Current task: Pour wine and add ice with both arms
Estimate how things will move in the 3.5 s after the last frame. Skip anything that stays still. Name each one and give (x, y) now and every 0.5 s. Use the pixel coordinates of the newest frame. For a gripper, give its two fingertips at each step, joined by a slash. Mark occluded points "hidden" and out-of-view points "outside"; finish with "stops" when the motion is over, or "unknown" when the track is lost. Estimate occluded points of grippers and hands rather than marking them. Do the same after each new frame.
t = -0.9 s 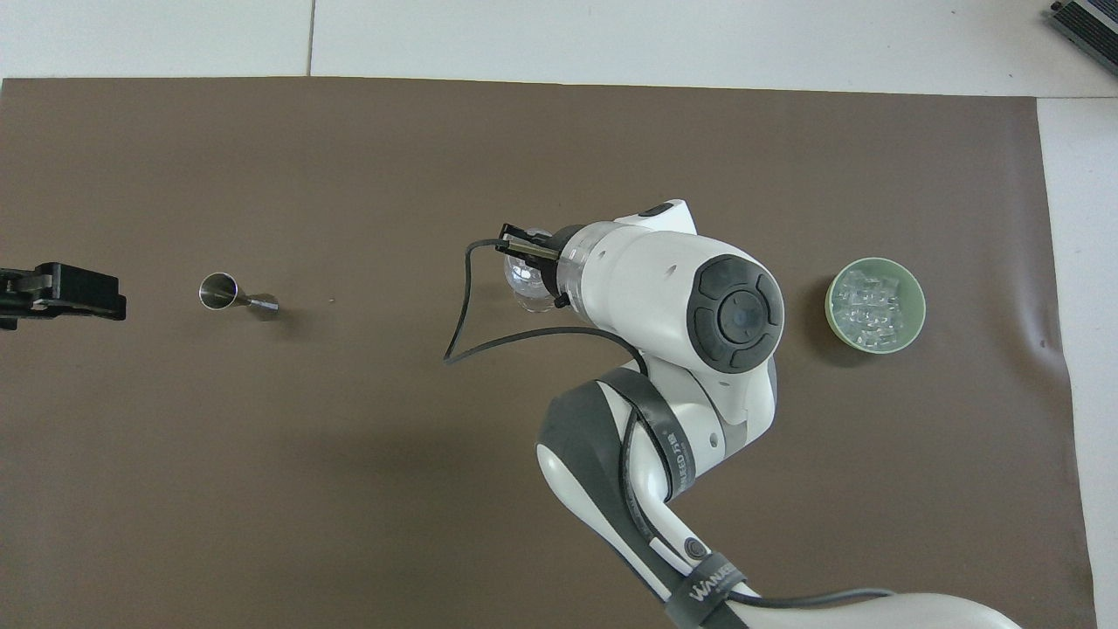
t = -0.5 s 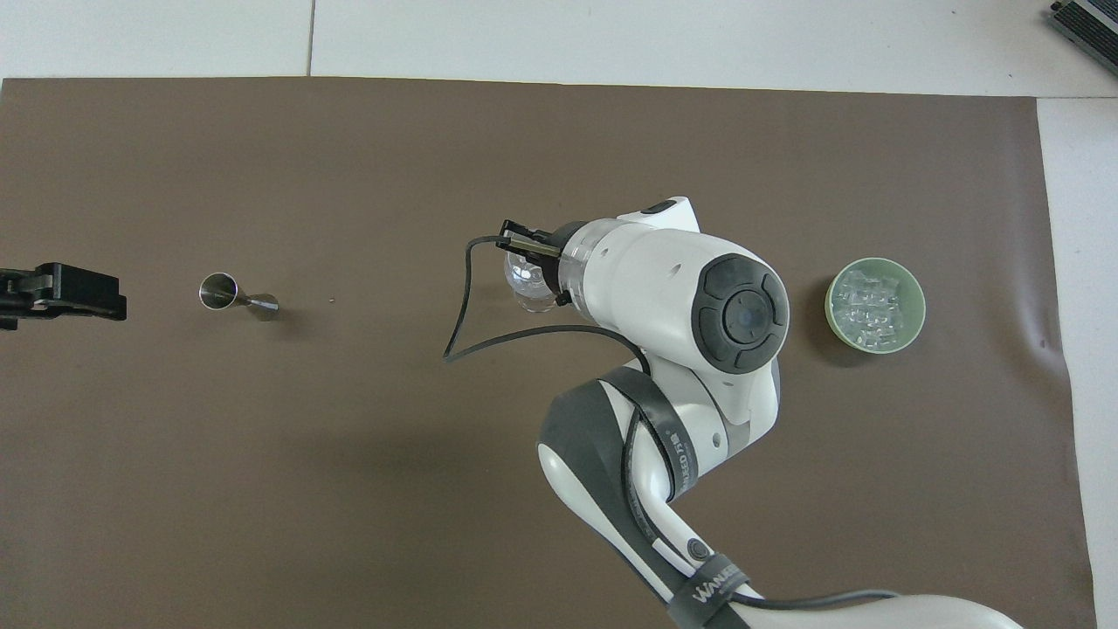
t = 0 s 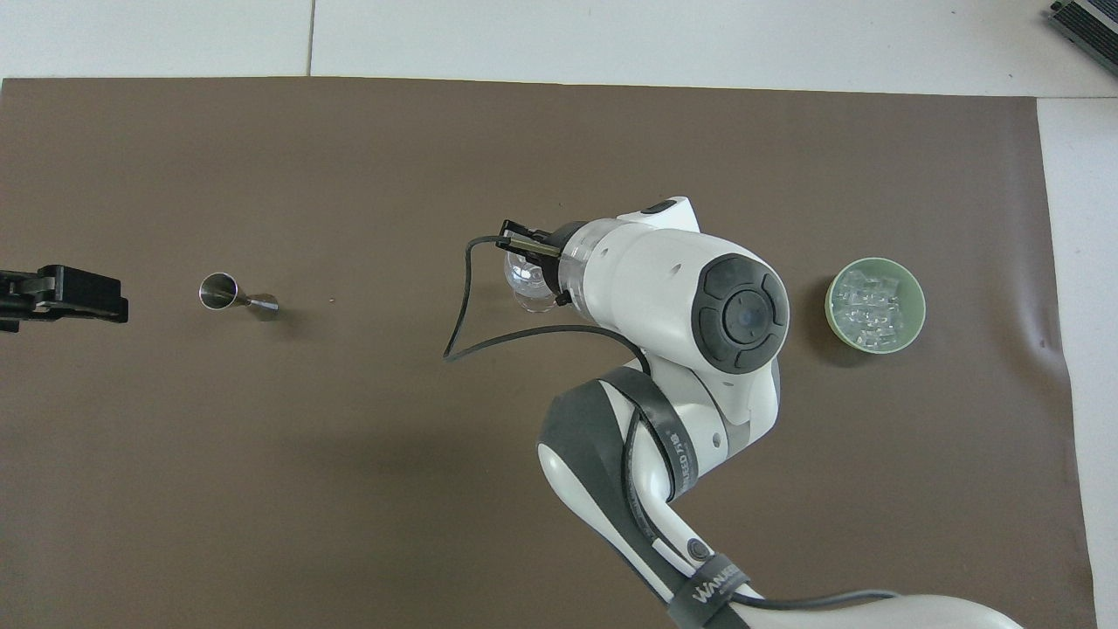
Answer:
robot's right gripper: (559, 245)/(534, 235) (574, 237)/(539, 223) (696, 232)/(646, 214) (902, 259)/(814, 238) (1008, 288)/(909, 275) (1013, 297)/(913, 284) stops

